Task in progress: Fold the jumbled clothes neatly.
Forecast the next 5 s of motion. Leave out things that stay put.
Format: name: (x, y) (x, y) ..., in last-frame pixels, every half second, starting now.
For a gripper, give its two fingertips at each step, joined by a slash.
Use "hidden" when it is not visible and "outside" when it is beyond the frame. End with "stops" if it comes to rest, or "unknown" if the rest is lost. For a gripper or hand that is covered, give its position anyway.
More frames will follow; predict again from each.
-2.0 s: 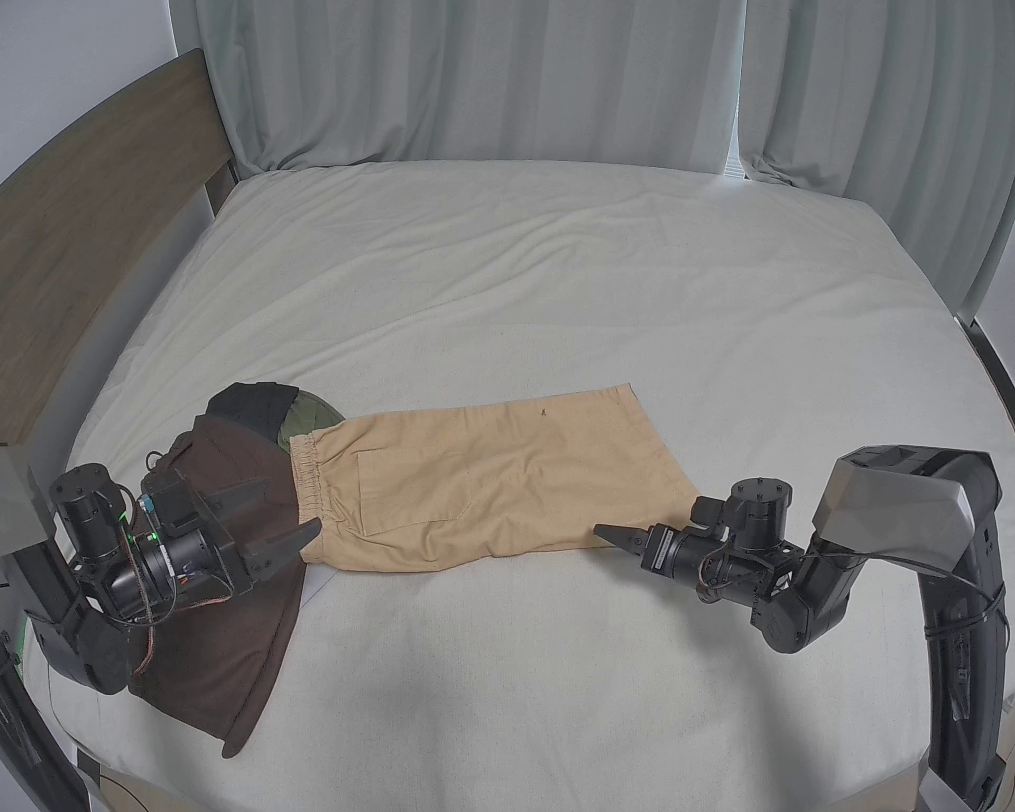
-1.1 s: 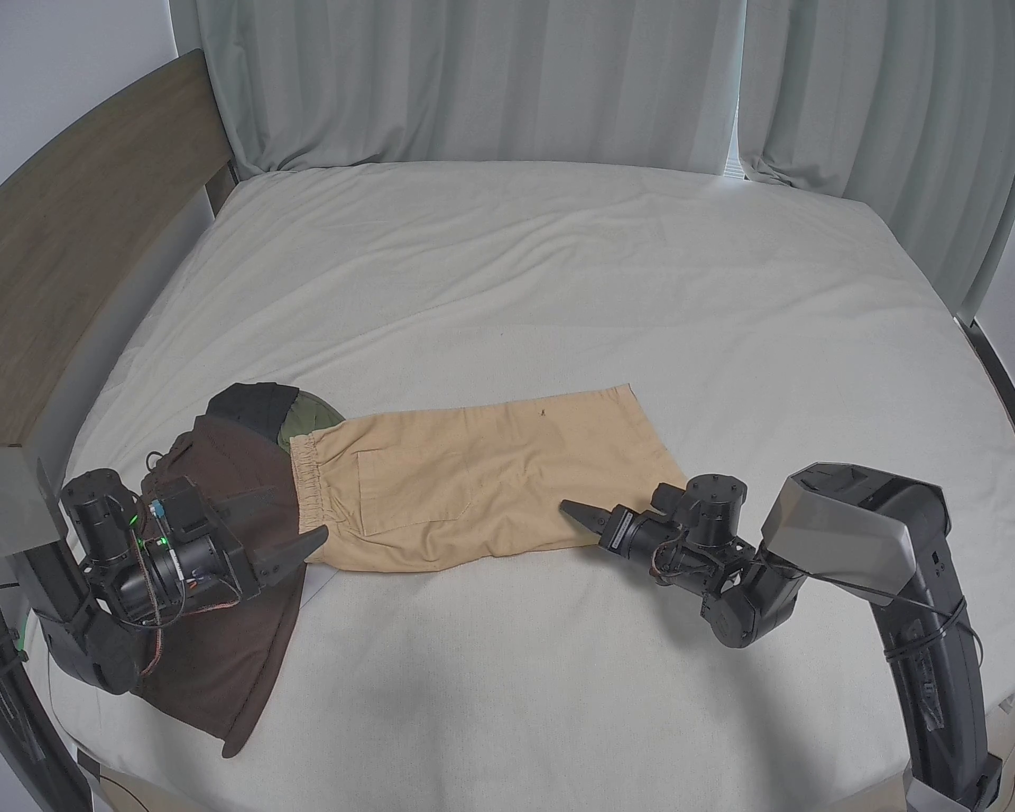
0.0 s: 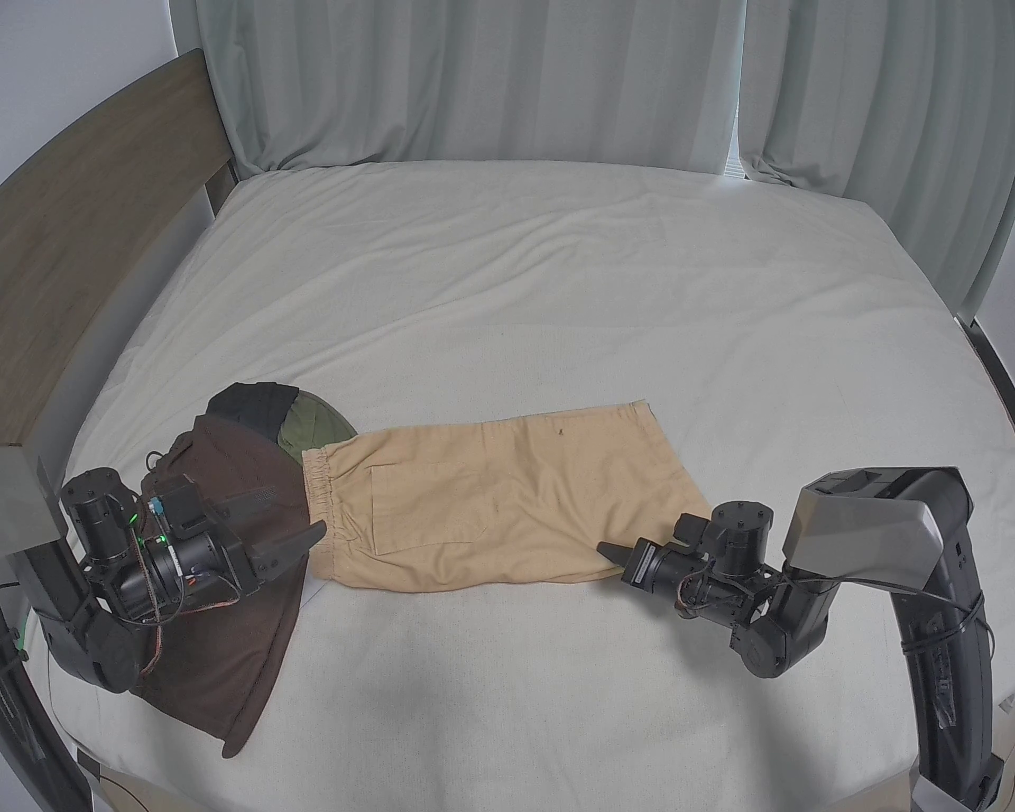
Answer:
tan shorts: (503, 500) (526, 521) (557, 558) (578, 575) stops
robot's left gripper: (273, 489)/(320, 524) (273, 487)/(319, 522) (274, 488)/(319, 521) (275, 489)/(320, 521) (278, 488)/(322, 518) (284, 496)/(324, 526) (293, 512)/(330, 538) (315, 552)/(351, 564) (338, 597)/(377, 604) (363, 612)/(406, 618) (386, 625)/(428, 625)
robot's right gripper: (604, 543)/(608, 545) (629, 567)/(633, 568) (661, 616)/(665, 616) (685, 636)/(689, 636) (655, 657)/(704, 658) (625, 702)/(681, 688) (650, 636)/(675, 613) (703, 565)/(718, 555) stops

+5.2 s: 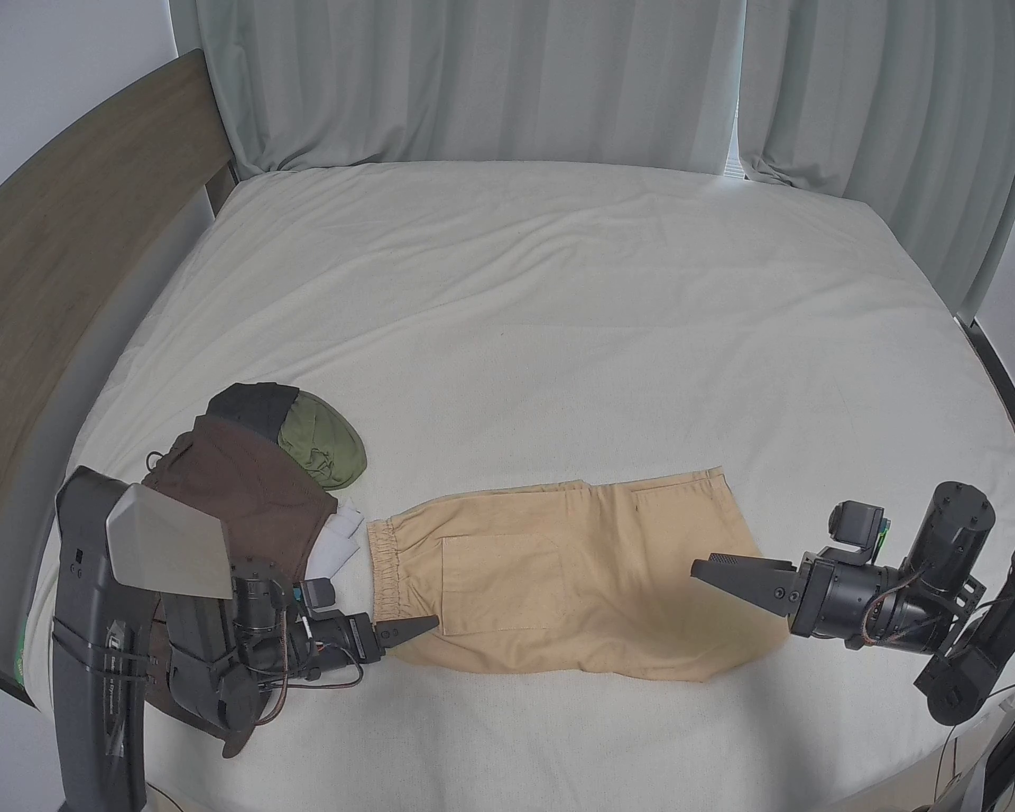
tan shorts: (579, 577) (579, 577) (580, 579) (574, 582) (557, 587) (532, 591) (509, 596) (493, 598) (503, 598) (518, 598) (530, 597)
robot's left gripper: (396, 626)/(436, 621) (406, 615)/(444, 603) (420, 605)/(425, 603) (408, 613)/(414, 612) (381, 603)/(386, 602) (350, 593)/(355, 593) (322, 587)/(327, 586) (303, 587)/(308, 586) (346, 586)/(351, 587) (389, 572)/(395, 573) (423, 569)/(430, 571)
robot's right gripper: (697, 562)/(714, 554) (695, 565)/(713, 556) (694, 568)/(712, 559) (692, 572)/(711, 564) (689, 577)/(709, 569) (686, 584)/(707, 575) (678, 598)/(701, 585) stops

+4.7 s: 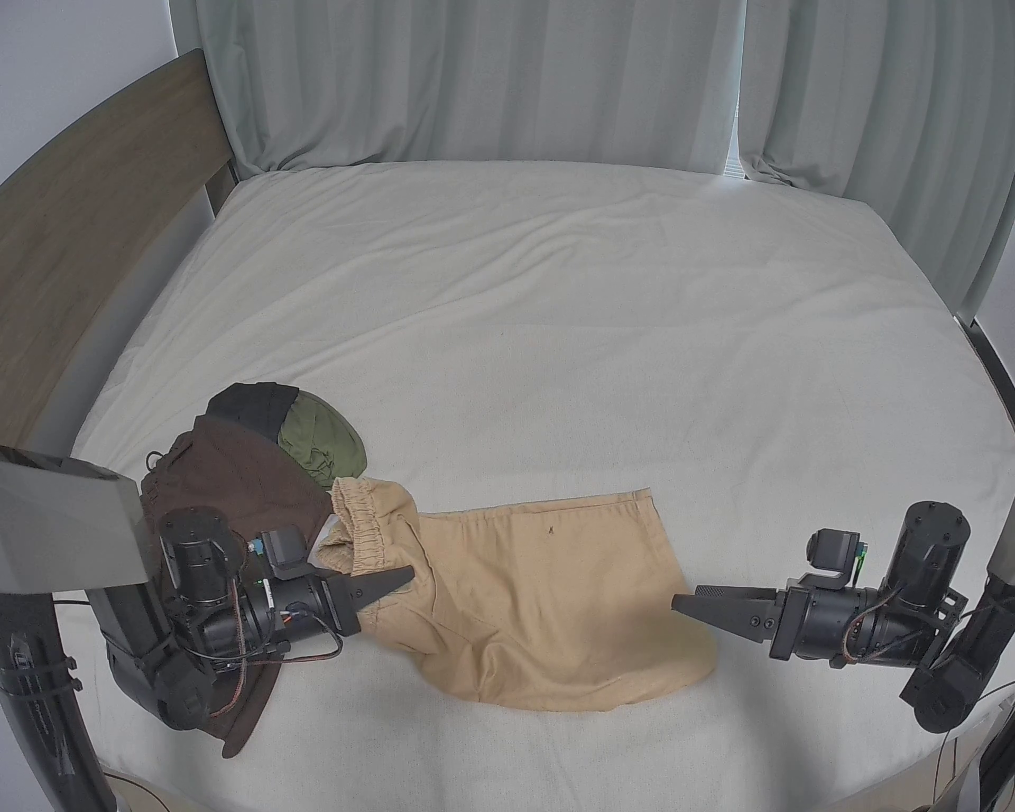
tan shorts: (523, 598) (534, 596) (554, 595) (573, 596) (582, 599) (586, 601) (589, 604) (598, 606) stops
robot's left gripper: (406, 569)/(412, 570) (433, 569)/(440, 570) (480, 558)/(487, 559) (525, 567)/(533, 568) (575, 584)/(582, 584) (610, 588)/(617, 589) (599, 582)/(637, 582) (569, 572)/(621, 571) (526, 565)/(581, 571) (418, 540)/(469, 554) (322, 527)/(353, 548)
robot's right gripper: (677, 596)/(700, 586) (678, 594)/(701, 583) (683, 583)/(705, 575) (699, 556)/(721, 554) (705, 546)/(728, 547) (712, 535)/(734, 539) (715, 528)/(737, 533) (711, 536)/(734, 541) (703, 553)/(727, 557) (696, 565)/(721, 567) (689, 576)/(715, 576)

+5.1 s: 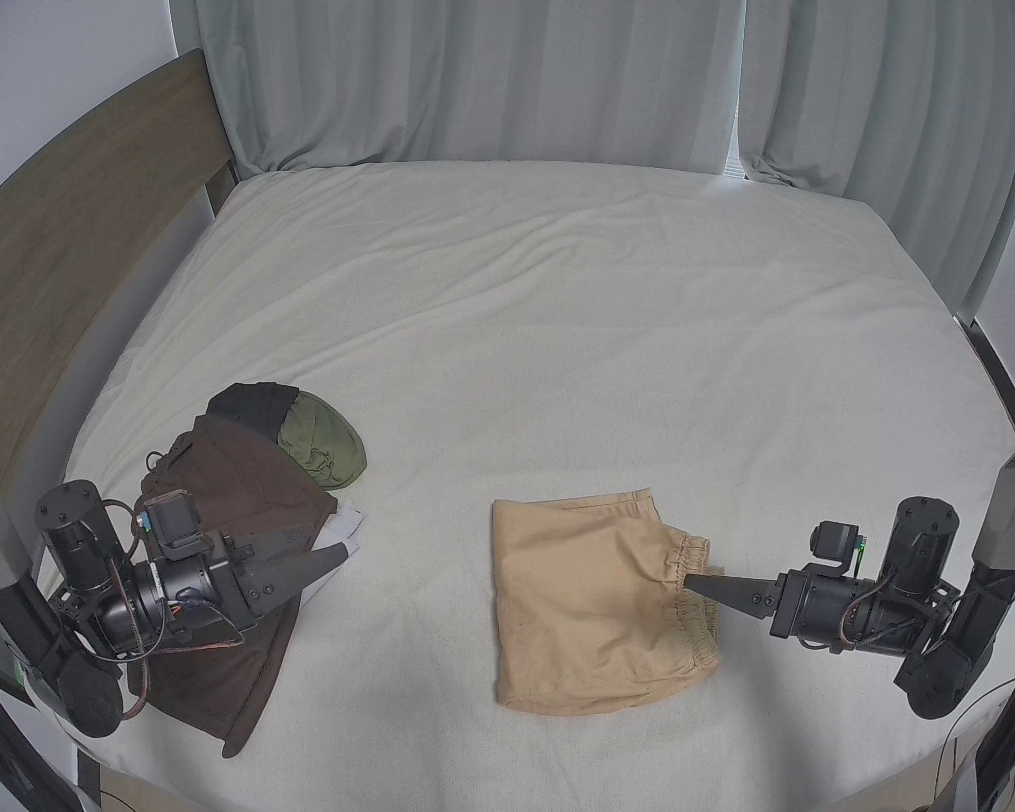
tan shorts: (599, 606) (599, 606) (599, 606) (599, 606) (600, 605) (601, 604) (599, 600) (595, 586) (592, 545) (584, 473) (568, 406)
robot's left gripper: (308, 526)/(339, 552) (299, 546)/(337, 614) (302, 559)/(339, 631) (305, 564)/(342, 635) (305, 563)/(342, 634) (306, 563)/(342, 635) (307, 565)/(344, 636) (307, 565)/(344, 637) (307, 568)/(344, 639) (309, 570)/(345, 642) (312, 574)/(348, 647)
robot's right gripper: (689, 576)/(715, 575) (686, 607)/(719, 602) (695, 644)/(733, 638) (687, 654)/(726, 651) (661, 656)/(700, 653) (660, 656)/(677, 655) (658, 646)/(665, 645) (658, 598)/(664, 596) (647, 533)/(653, 532) (638, 426)/(642, 428) (624, 340)/(627, 344)

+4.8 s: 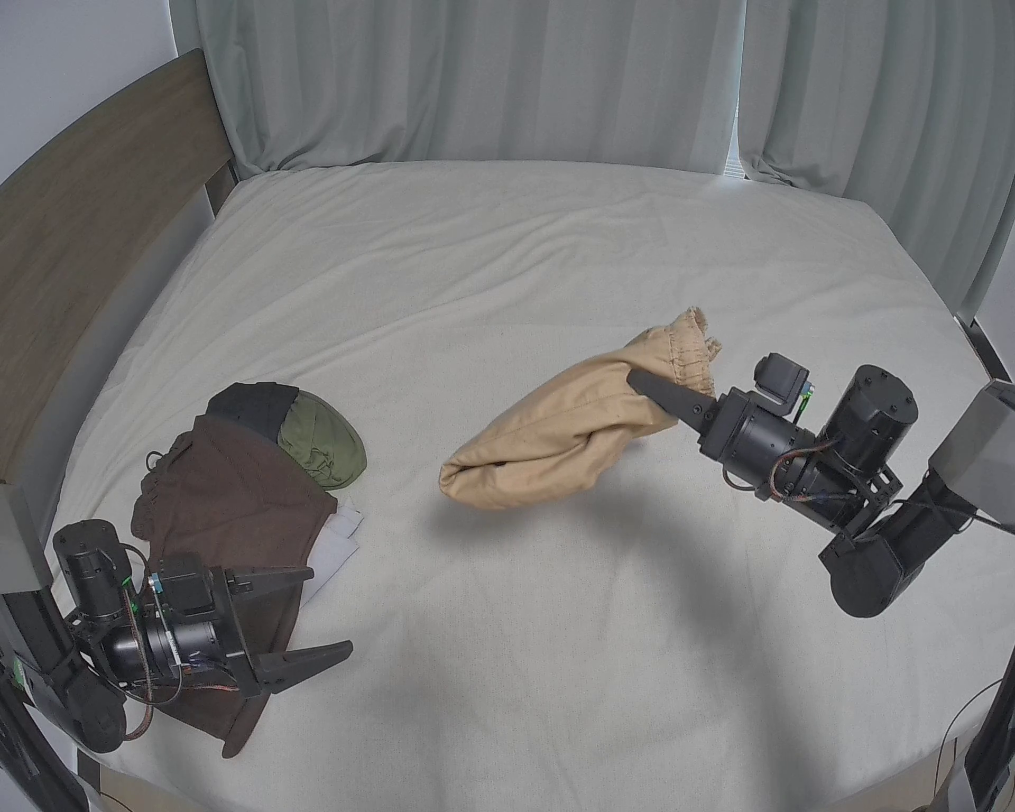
tan shorts: (576, 420) (557, 385) (560, 371) (559, 371) (556, 432) (559, 470) stops
robot's left gripper: (311, 572)/(347, 645) (316, 580)/(352, 656) (320, 586)/(356, 660) (322, 591)/(358, 665) (321, 590)/(357, 663) (321, 588)/(356, 661) (321, 586)/(357, 659) (320, 581)/(356, 654) stops
robot's right gripper: (634, 367)/(637, 370) (606, 338)/(609, 342) (600, 324)/(603, 328) (595, 313)/(599, 316) (595, 440)/(599, 443) (602, 520)/(607, 522) (589, 527)/(622, 539) (551, 599)/(592, 598) (542, 470)/(576, 476) (599, 445)/(629, 457) (604, 463)/(636, 474)

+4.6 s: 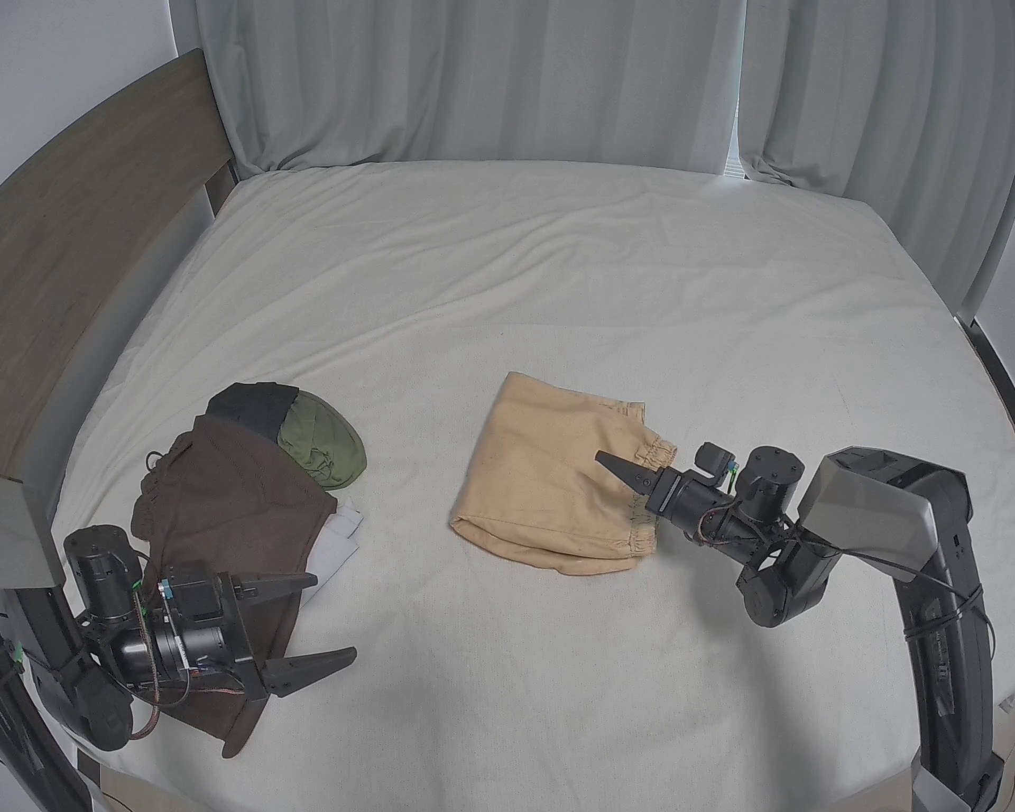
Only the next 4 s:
robot's left gripper: (315, 579)/(351, 650) (317, 577)/(353, 650) (323, 577)/(352, 672) (359, 635)/(362, 775) (349, 739)/outside (264, 807)/outside outside (87, 689)/(171, 782) (48, 683)/(118, 721)
robot's right gripper: (602, 455)/(631, 466) (608, 439)/(639, 450) (651, 467)/(698, 440) (777, 519)/(823, 461) (918, 530)/(962, 465) (996, 634)/outside (975, 667)/outside (957, 678)/(1010, 639) (958, 676)/(1010, 640)

